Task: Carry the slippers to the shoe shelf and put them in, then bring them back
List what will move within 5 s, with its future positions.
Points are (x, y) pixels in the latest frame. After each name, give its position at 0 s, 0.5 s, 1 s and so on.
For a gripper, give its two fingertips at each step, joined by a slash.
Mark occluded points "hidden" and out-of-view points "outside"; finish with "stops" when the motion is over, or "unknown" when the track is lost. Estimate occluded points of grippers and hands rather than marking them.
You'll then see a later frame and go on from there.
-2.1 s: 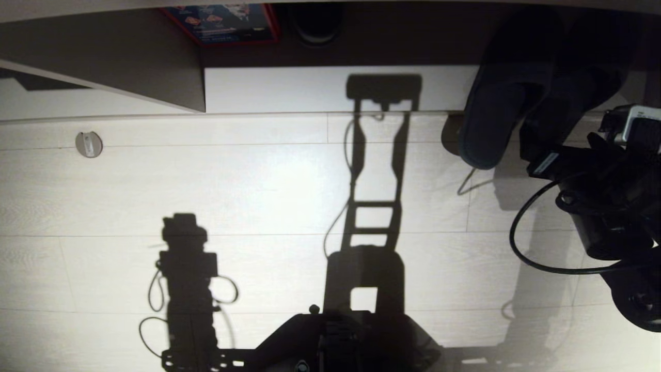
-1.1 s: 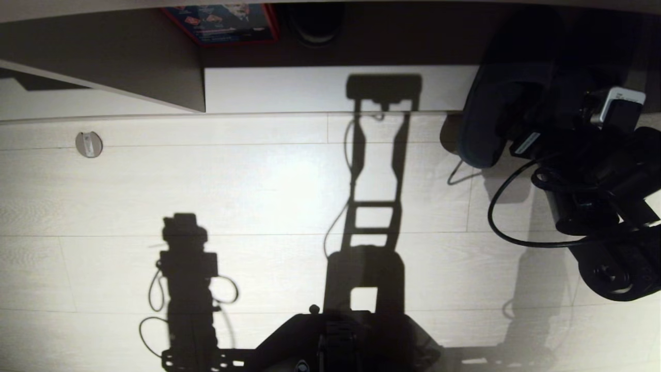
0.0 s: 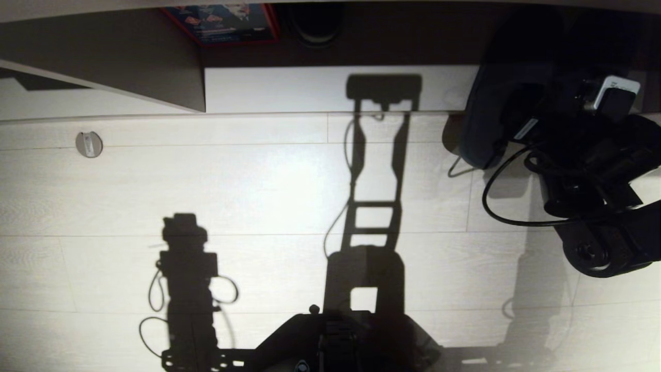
grey-blue slipper: (507, 85) (511, 81) (514, 78) (518, 70) (527, 62) (536, 58) (539, 58) (544, 60) (555, 59) (563, 68) (544, 111)
grey-blue slipper: (584, 83) (585, 80) (586, 78) (589, 71) (596, 64) (604, 61) (606, 61) (611, 63) (619, 63) (627, 74) (613, 124)
robot's right gripper: (517, 97)/(579, 112) (525, 83)/(587, 98) (525, 78)/(587, 92) (531, 63)/(595, 77) (544, 47)/(608, 61) (554, 41)/(619, 55) (561, 40)/(617, 52) (589, 46)/(591, 46) (600, 38)/(603, 38) (621, 24)/(624, 25) (568, 103)/(570, 104)

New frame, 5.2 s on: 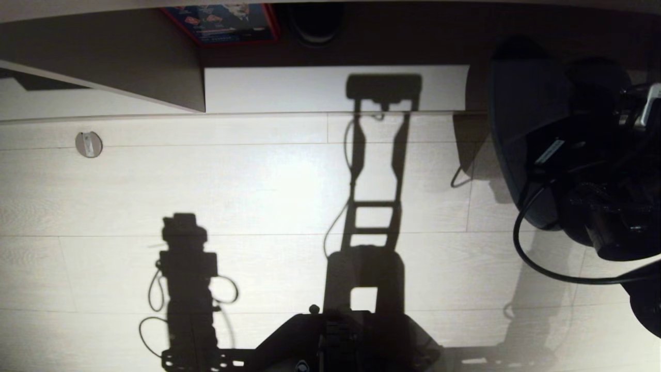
grey-blue slipper: (534, 131) (544, 183) (623, 256) (631, 321) (619, 351) (613, 362) (620, 362) stops
grey-blue slipper: (605, 148) (613, 197) (659, 244) (657, 301) (655, 332) (653, 346) stops
robot's right gripper: (559, 119)/(561, 119) (561, 161)/(564, 162) (653, 240)/(656, 240) outside outside outside stops

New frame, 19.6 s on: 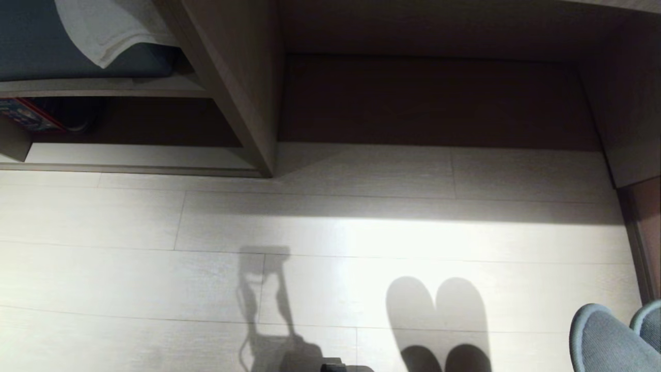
grey-blue slipper: (621, 362) (621, 362) (620, 362) (620, 362) (619, 362) (618, 362) (618, 362) (619, 361) (625, 303) (633, 230) (590, 176)
grey-blue slipper: (656, 348) (655, 348) (655, 348) (655, 348) (655, 347) (655, 347) (655, 347) (656, 346) (658, 289) (660, 218) (641, 176)
robot's right gripper: outside outside outside outside outside outside outside outside outside outside (602, 172)/(604, 172)

